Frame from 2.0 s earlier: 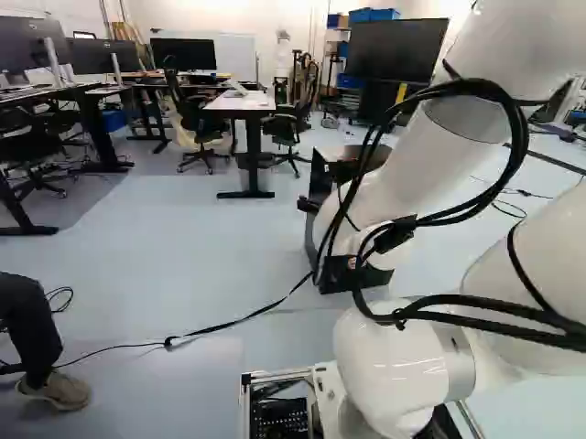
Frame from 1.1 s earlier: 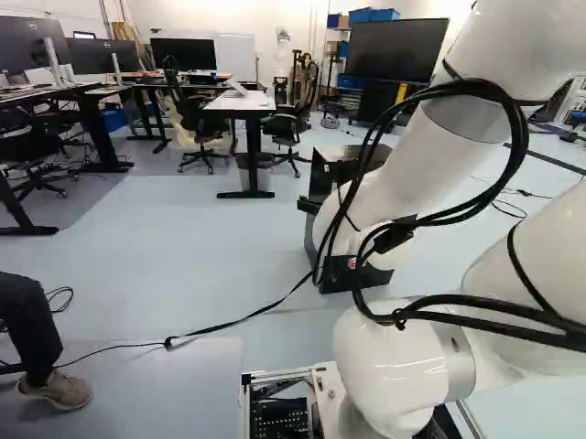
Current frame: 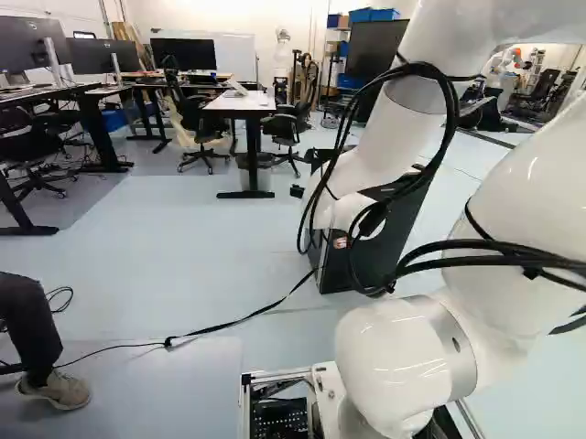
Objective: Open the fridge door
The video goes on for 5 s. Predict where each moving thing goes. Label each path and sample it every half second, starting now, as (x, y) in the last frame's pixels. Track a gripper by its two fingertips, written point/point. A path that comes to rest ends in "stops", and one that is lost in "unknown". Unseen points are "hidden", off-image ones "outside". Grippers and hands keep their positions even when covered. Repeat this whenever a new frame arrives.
robot gripper: (327, 192)/(364, 192) (319, 187)/(355, 187) (314, 183)/(349, 183) (313, 184)/(346, 184) (316, 187)/(347, 187) (318, 187)/(348, 187) (319, 185)/(348, 185) (320, 183)/(347, 183) (324, 181)/(348, 181) (331, 181)/(344, 181) (335, 182)/(342, 182)

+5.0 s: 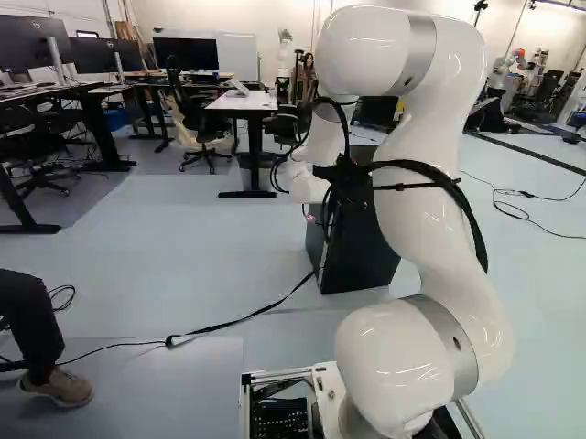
black mini fridge door: (370, 233) (376, 239) (383, 245) (388, 248) (393, 250) (398, 252) (405, 253) (417, 256) (428, 258) (438, 259) (445, 259)
robot gripper: (335, 182)/(342, 182) (348, 190)/(355, 190) (361, 199)/(368, 198) (370, 206)/(378, 204) (377, 212)/(385, 210) (384, 218)/(392, 215) (396, 216)/(405, 213) (419, 217)/(428, 214) (441, 218)/(449, 216) (458, 219)/(466, 216) (470, 218)/(479, 215)

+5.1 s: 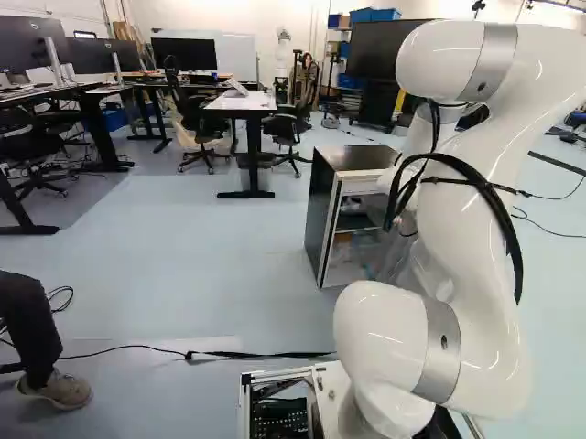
robot gripper: (472, 218)/(481, 215) (480, 217)/(488, 214) (484, 218)/(494, 213) (476, 220)/(494, 209) (461, 220)/(484, 205) (445, 222)/(469, 206) (429, 222)/(455, 206) (416, 221)/(442, 206) (406, 220)/(432, 205) (401, 218)/(429, 205) (395, 216)/(424, 204)

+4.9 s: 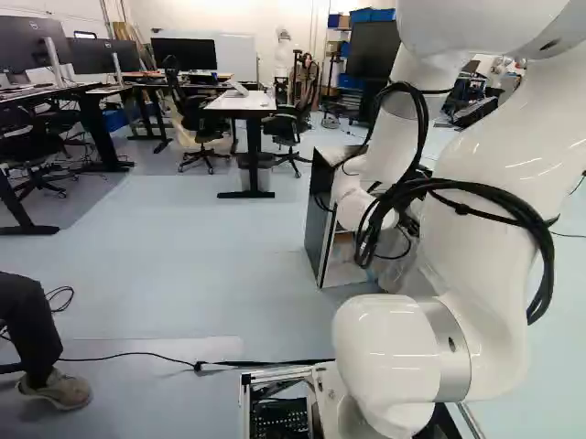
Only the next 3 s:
robot gripper: (397, 217)/(426, 204) (386, 213)/(418, 203) (369, 209)/(404, 202) (354, 206)/(392, 203) (346, 206)/(385, 205) (343, 206)/(383, 206) (341, 207)/(381, 207)

